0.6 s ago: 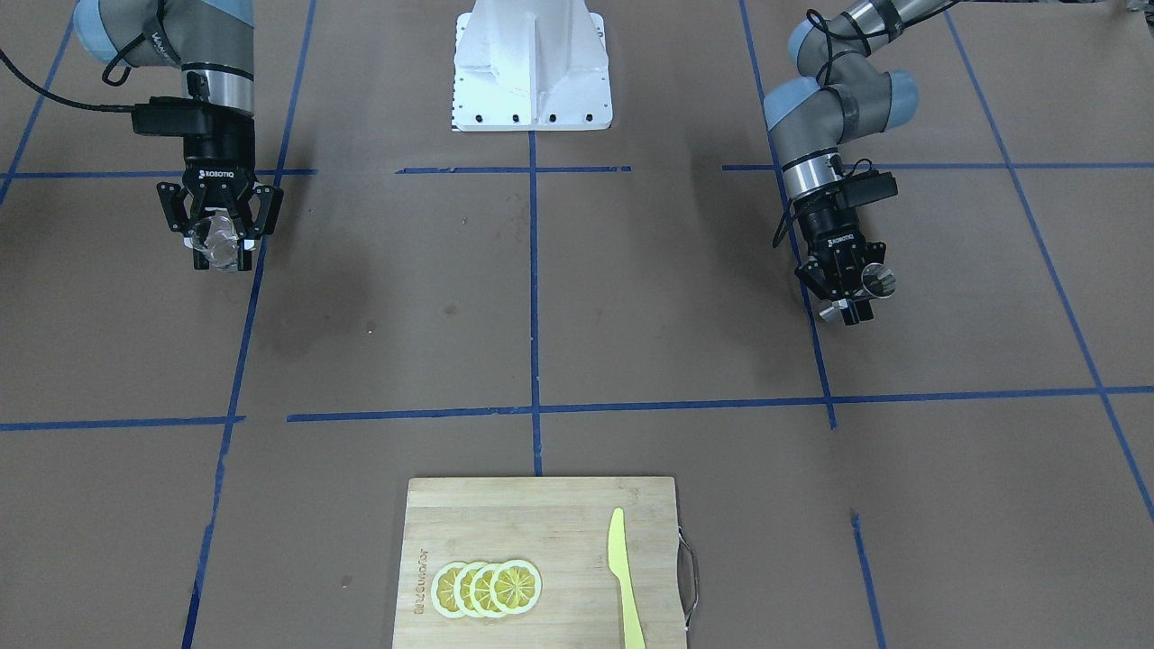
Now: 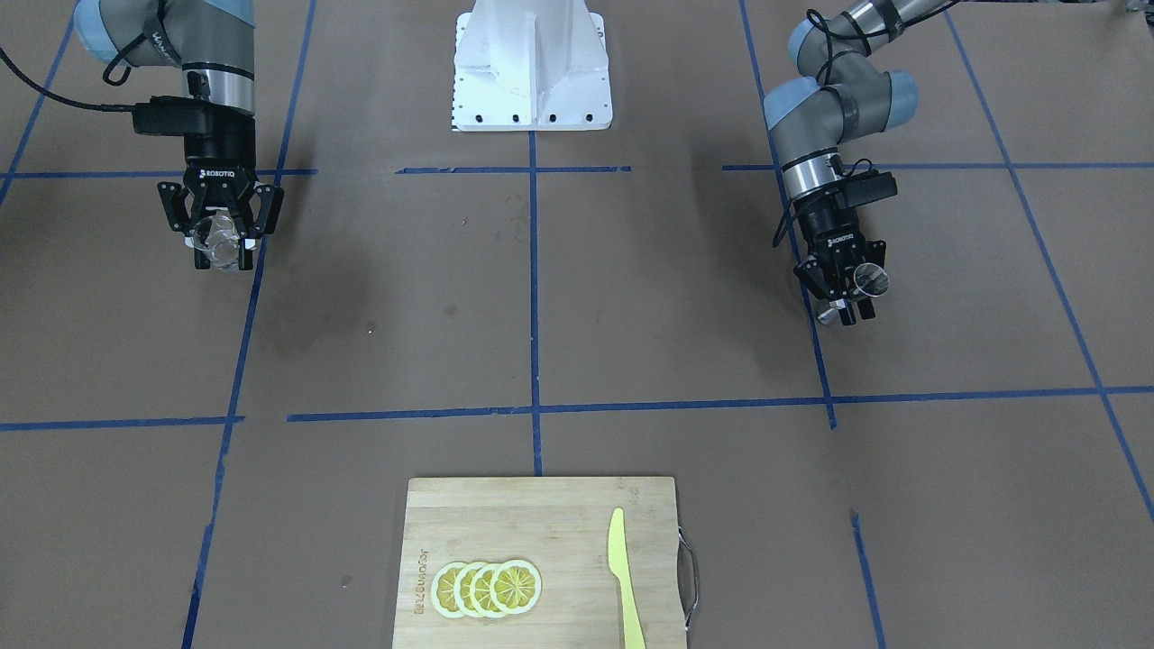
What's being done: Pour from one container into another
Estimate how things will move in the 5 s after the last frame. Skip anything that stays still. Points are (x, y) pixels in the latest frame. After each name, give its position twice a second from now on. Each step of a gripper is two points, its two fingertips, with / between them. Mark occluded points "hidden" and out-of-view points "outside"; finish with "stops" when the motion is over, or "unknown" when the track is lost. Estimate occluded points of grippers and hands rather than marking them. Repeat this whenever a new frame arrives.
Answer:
small clear glass cup: (218, 240) (219, 238) (220, 237) (222, 241) (225, 249) (229, 258) stops
robot's left gripper: (873, 317)/(847, 325) (874, 305)/(826, 319) (858, 293)/(803, 308) (854, 267)/(797, 278) (842, 230)/(782, 234) (835, 188)/(773, 184) (832, 177)/(769, 171) (832, 179)/(768, 173) (832, 180)/(768, 174) (825, 178)/(762, 170) (818, 175)/(755, 166)
robot's right gripper: (241, 273)/(203, 271) (240, 273)/(203, 271) (241, 271)/(203, 269) (243, 270)/(205, 268) (243, 274)/(206, 272) (245, 281)/(211, 279) (245, 284)/(212, 281) (243, 286)/(209, 284) (250, 284)/(203, 281) (256, 279)/(197, 275) (239, 250)/(175, 247)

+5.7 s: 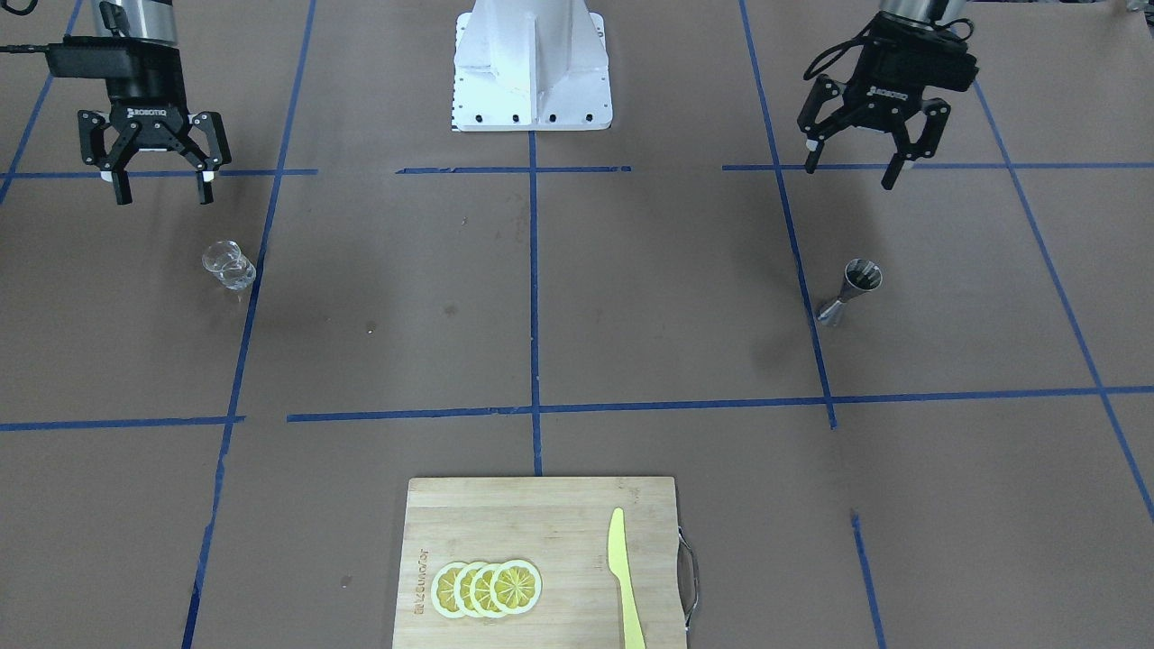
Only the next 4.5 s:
robot's left gripper: (882, 188)/(811, 173) (1037, 238)/(954, 219) outside/(1114, 267) outside outside outside stops
robot's right gripper: (204, 206)/(128, 205) (71, 255)/outside outside outside outside outside outside outside outside outside

